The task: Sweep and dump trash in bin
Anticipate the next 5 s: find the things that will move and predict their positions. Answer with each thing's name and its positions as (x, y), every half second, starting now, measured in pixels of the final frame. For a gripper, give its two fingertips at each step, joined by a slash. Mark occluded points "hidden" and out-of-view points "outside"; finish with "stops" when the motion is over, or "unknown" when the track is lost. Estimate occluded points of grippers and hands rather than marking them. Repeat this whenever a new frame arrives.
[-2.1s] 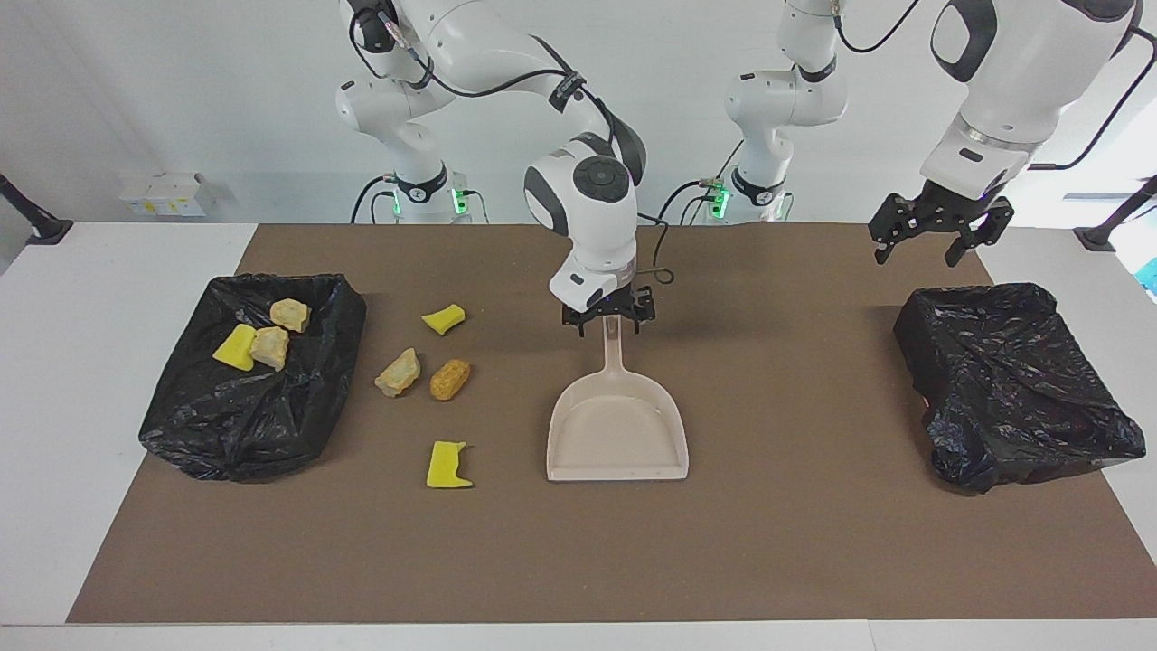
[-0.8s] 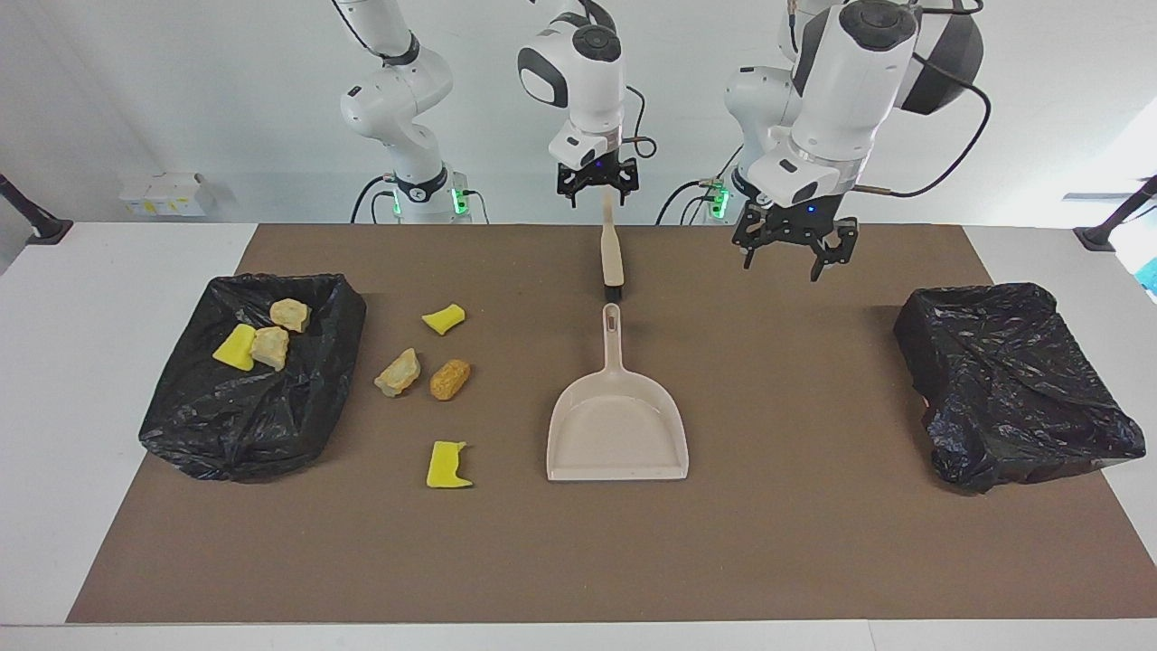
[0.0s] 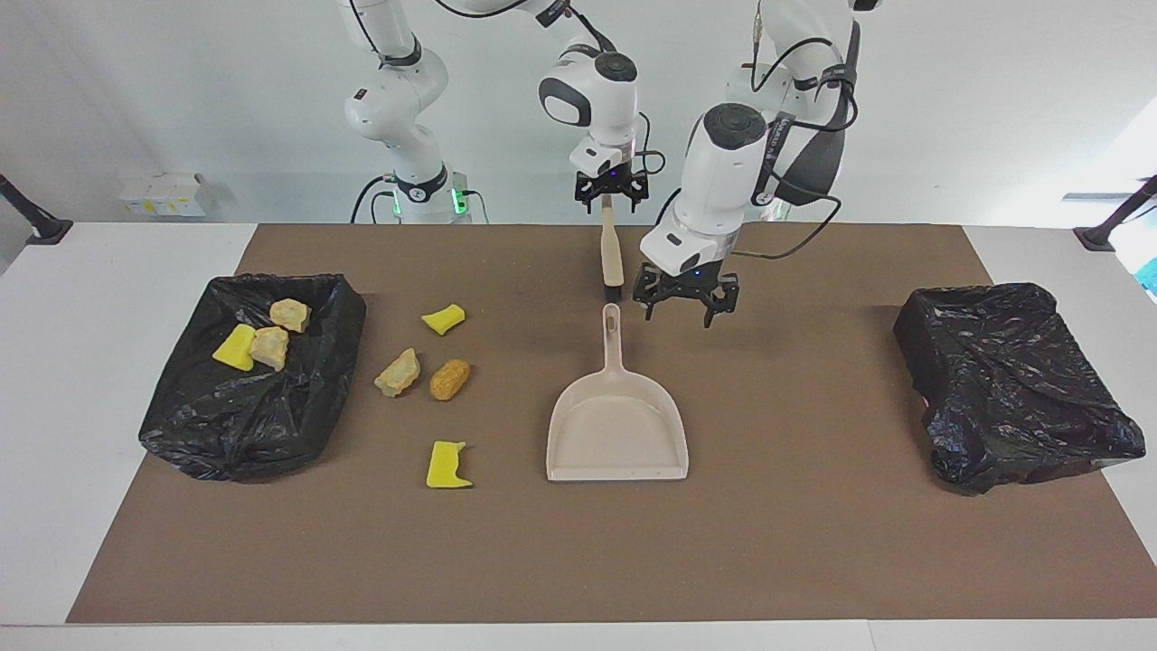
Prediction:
beige dustpan: (616, 418) (616, 418) (616, 418) (616, 418) (615, 418) (610, 420) (607, 416) (613, 395) (614, 371) (619, 358) (619, 356)
beige hand brush: (611, 255) (611, 255) (605, 253) (571, 256) (529, 270) (473, 300) (417, 329) (372, 349) (385, 358) (443, 361) (507, 355)
pale bread chunk: (398, 373) (398, 373) (398, 373) (398, 373) (398, 373) (398, 373) (398, 373) (399, 372) (407, 369) (455, 366) (516, 360)
orange-brown nugget: (450, 378) (450, 378) (450, 378) (450, 378) (450, 378) (450, 378) (450, 378) (450, 378) (450, 378) (479, 379) (536, 376)
robot's left gripper: (650, 318)/(703, 324) (615, 325)/(665, 327) (593, 332)/(641, 332) (592, 346)/(639, 346) (600, 349)/(629, 349) (606, 350)/(622, 351) (629, 345)/(645, 350) (648, 326)/(662, 333) (666, 325)/(675, 336) (686, 323)/(692, 336) (684, 323)/(690, 336)
robot's right gripper: (592, 212)/(632, 211) (599, 216)/(624, 215) (602, 217)/(613, 218) (574, 216)/(585, 218) (537, 223)/(549, 225) (482, 248)/(494, 249) (409, 288)/(422, 288) (365, 302)/(378, 302) (371, 312)/(384, 312) (438, 314)/(451, 314) (493, 311)/(505, 309)

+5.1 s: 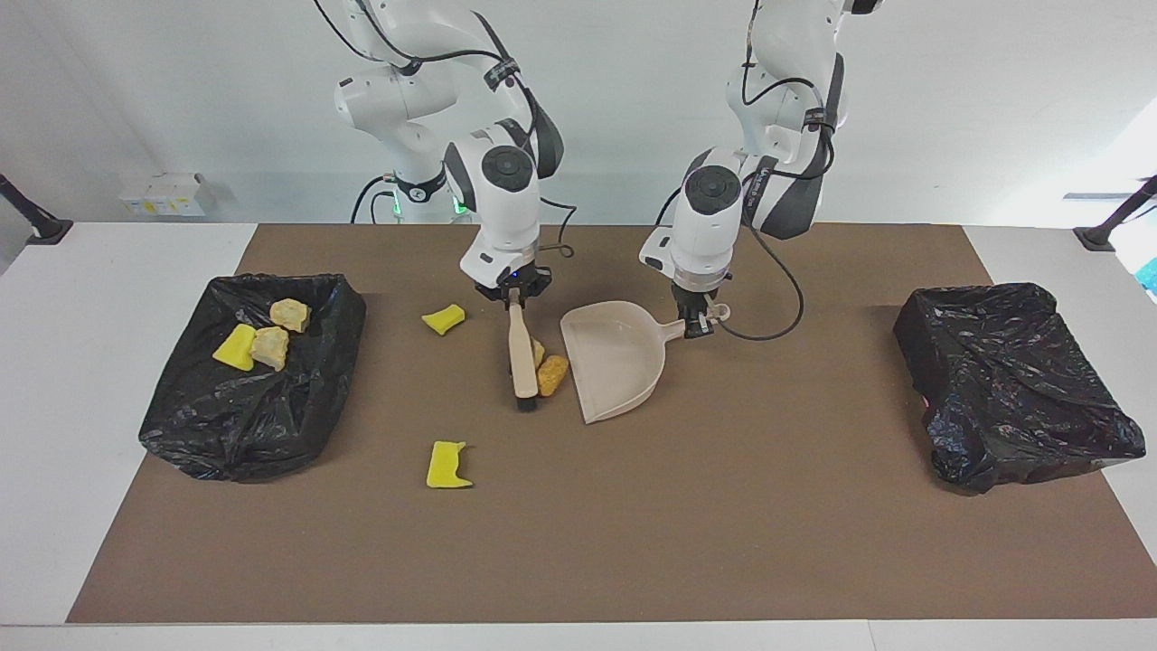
beige hand brush: (523, 353) (563, 335) (534, 311) (487, 281) (436, 259) (406, 265) (424, 290) (468, 315) (516, 344) (511, 365) (434, 403)
pale bread chunk: (532, 358) (584, 343) (597, 340) stops
orange-brown nugget: (551, 374) (602, 365) (616, 362) stops
small yellow sponge piece: (443, 318) (443, 318) (443, 318) (443, 318) (443, 318) (443, 318) (458, 323) (489, 331) (536, 357) (550, 362) (550, 362)
robot's right gripper: (511, 307)/(524, 305) (569, 286)/(582, 285) (528, 261)/(541, 261) (496, 229)/(508, 232) (448, 210)/(459, 215) (424, 219)/(435, 224) (430, 248)/(442, 251) (485, 269)/(496, 273) (536, 296)/(548, 299) (522, 307)/(535, 310) (415, 345)/(430, 343)

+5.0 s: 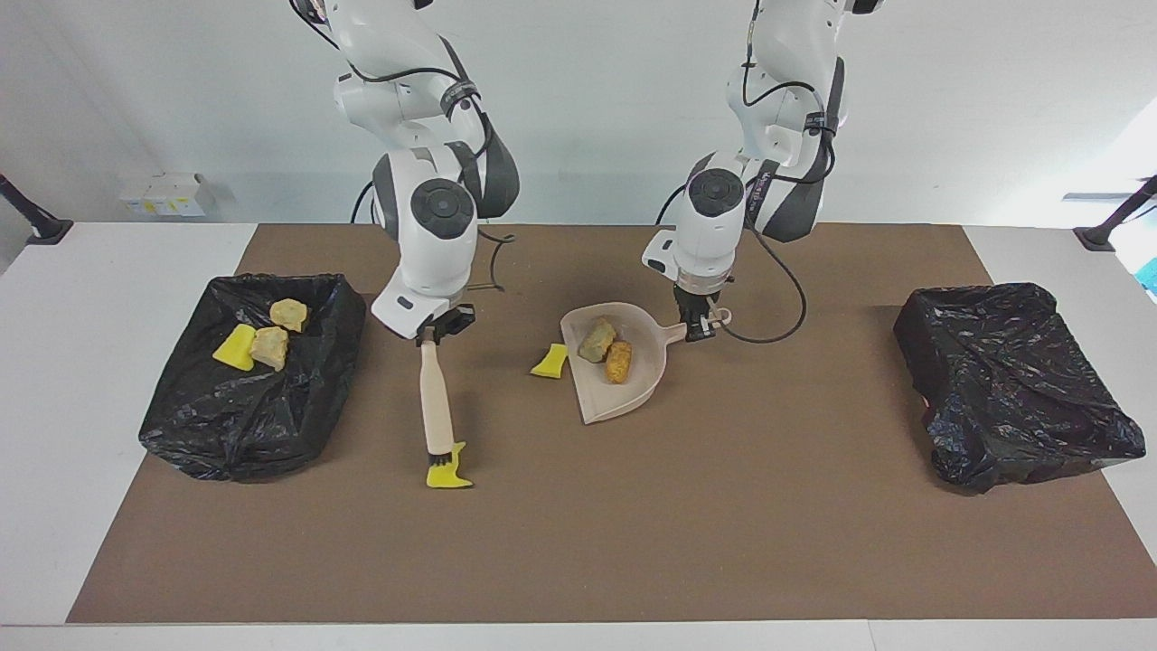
beige dustpan: (618, 356) (618, 356) (618, 356) (618, 356) (618, 356) (618, 356) (621, 356) (627, 357) (645, 364) (672, 369) (728, 361)
beige hand brush: (436, 401) (391, 439) (414, 453) (475, 423) (530, 366) (568, 341) (557, 330) (526, 315) (557, 271) (594, 259) (611, 268)
pale bread chunk: (597, 340) (597, 340) (597, 340) (597, 340) (599, 339) (620, 334) (626, 333) (632, 335) (650, 340) (677, 347) (730, 337)
orange-brown nugget: (616, 362) (616, 362) (616, 362) (616, 362) (618, 362) (633, 365) (638, 366) (641, 368) (660, 375) (688, 379) (743, 373)
small yellow sponge piece: (550, 362) (550, 362) (550, 362) (551, 359) (567, 337) (596, 327) (604, 325) (609, 326) (627, 333) (652, 336) (703, 325)
L-shaped yellow sponge piece: (446, 465) (446, 465) (456, 461) (505, 423) (559, 362) (595, 353) (601, 351) (600, 353) (616, 358) (643, 363) (696, 355)
robot's left gripper: (685, 327)/(690, 340) (685, 327)/(690, 340) (685, 327)/(690, 340) (685, 327)/(690, 340) (685, 327)/(690, 340) (685, 327)/(691, 340) (686, 328)/(692, 341) (695, 333)/(699, 347) (714, 341)/(718, 355) (745, 346)/(750, 360) (804, 337)/(809, 353)
robot's right gripper: (419, 343)/(434, 342) (356, 388)/(370, 383) (369, 407)/(382, 401) (437, 382)/(448, 376) (499, 322)/(510, 318) (561, 290)/(573, 288) (550, 282)/(562, 281) (519, 262)/(532, 262) (546, 221)/(559, 220) (583, 215)/(596, 215) (603, 230)/(614, 230)

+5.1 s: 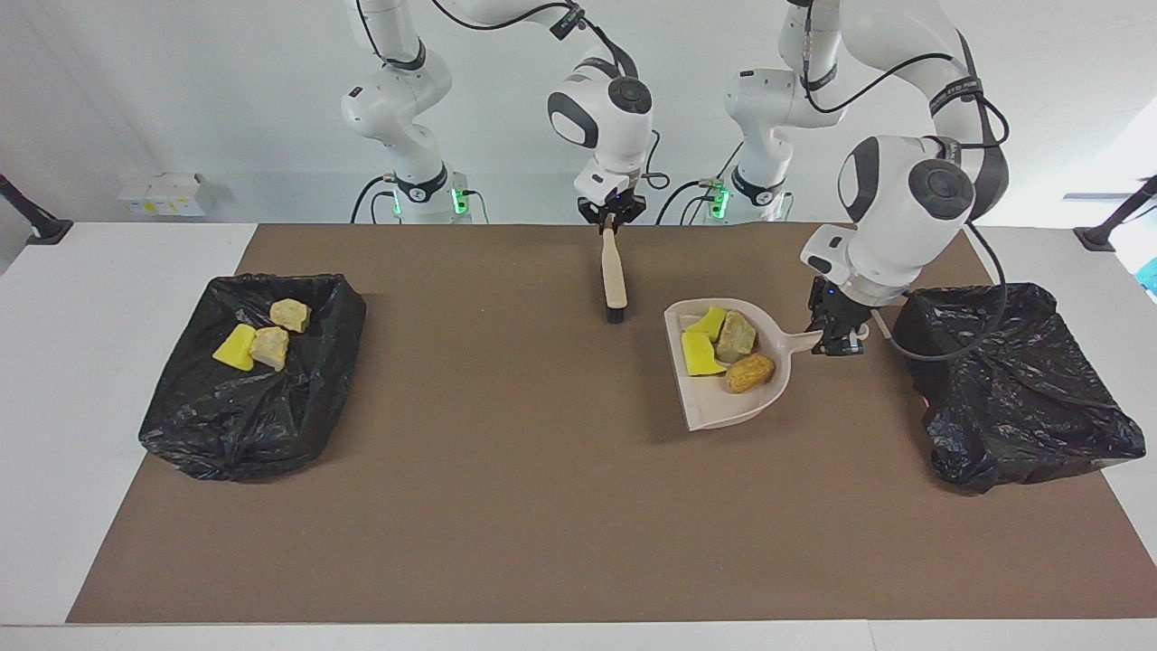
beige dustpan: (734, 360) (808, 348) (894, 340) (974, 335) (1028, 324) (1059, 323) (1090, 322) (1107, 327) (1121, 328) (1119, 336) (1092, 354)
pale bread chunk: (736, 336) (809, 324) (891, 316) (965, 309) (1019, 298) (1050, 297) (1074, 299) (1007, 325) (936, 316) stops
orange-brown nugget: (748, 373) (825, 361) (911, 352) (993, 346) (1050, 332) (1084, 329) (1109, 329) (1026, 369) (992, 391) stops
small yellow sponge piece: (709, 324) (779, 310) (858, 302) (929, 297) (979, 288) (1011, 289) (1035, 292) (981, 323) (973, 318) stops
L-shaped yellow sponge piece: (701, 354) (776, 341) (861, 334) (939, 329) (992, 320) (1022, 323) (1046, 328) (999, 356) (1016, 360) stops
robot's left gripper: (810, 336)/(816, 351) (885, 325)/(892, 341) (981, 313)/(991, 328) (1050, 299)/(1063, 314) (1110, 281)/(1125, 296) (1151, 265)/outside outside outside outside outside outside
robot's right gripper: (603, 232)/(614, 232) (593, 219)/(633, 219) (563, 207)/(612, 205) (500, 217)/(555, 207) (405, 234)/(466, 221) (311, 249)/(375, 235) (244, 249)/(311, 240) (262, 237)/(327, 238) (268, 224)/(334, 222) stops

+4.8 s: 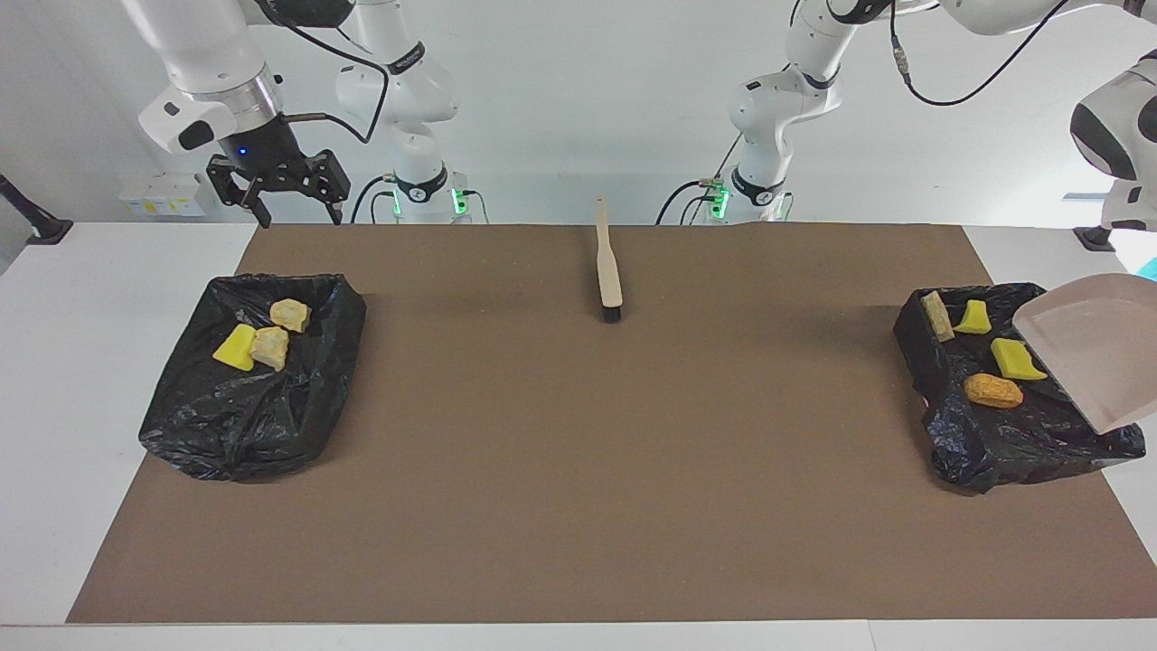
beige dustpan: (1108, 345) (1074, 363) (1030, 369) (973, 382) (888, 406) (812, 416) (728, 411) (680, 412) (656, 430) (625, 445) (615, 452)
robot's left gripper: outside outside (1113, 307)/(1131, 321) (1057, 323)/(1074, 337) (947, 339)/(964, 351) (852, 339)/(869, 347) (734, 327)/(752, 331) (684, 331)/(701, 334) (654, 350)/(670, 352) (618, 368)/(634, 369) (607, 376)/(624, 377)

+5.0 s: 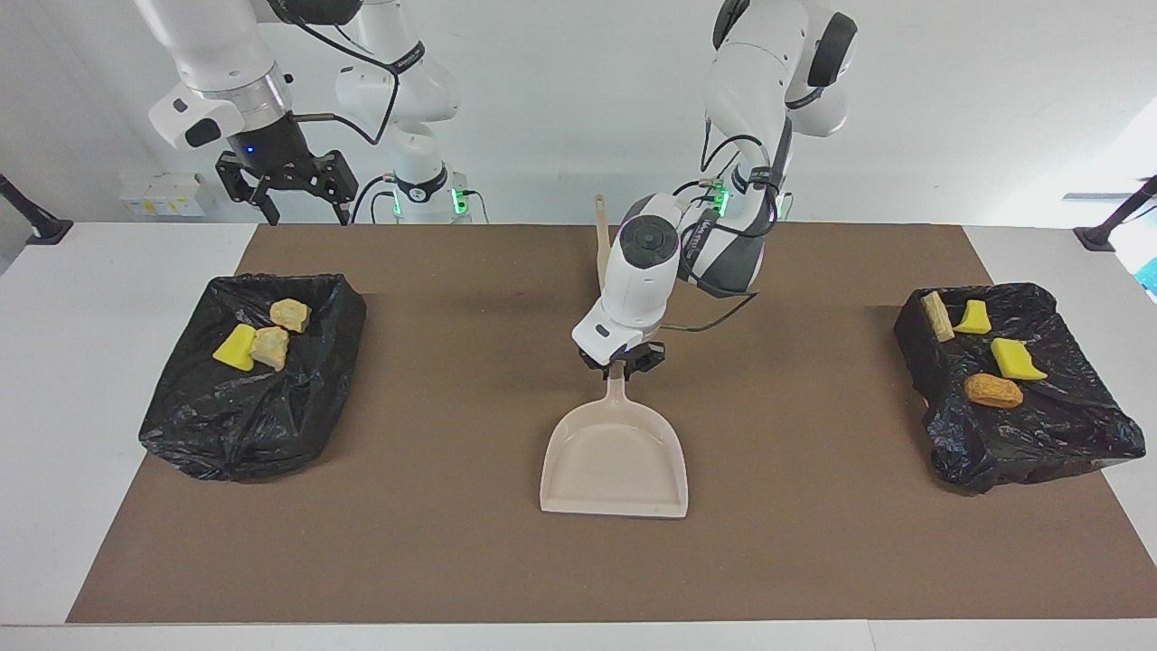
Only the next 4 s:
robot's left gripper: (607, 376)/(624, 377) (592, 379)/(638, 383) (642, 362)/(697, 368) (754, 319)/(814, 323) (849, 244)/(911, 248) (858, 199)/(922, 202) (857, 198)/(920, 200) (865, 204)/(929, 206) (867, 210)/(931, 212)

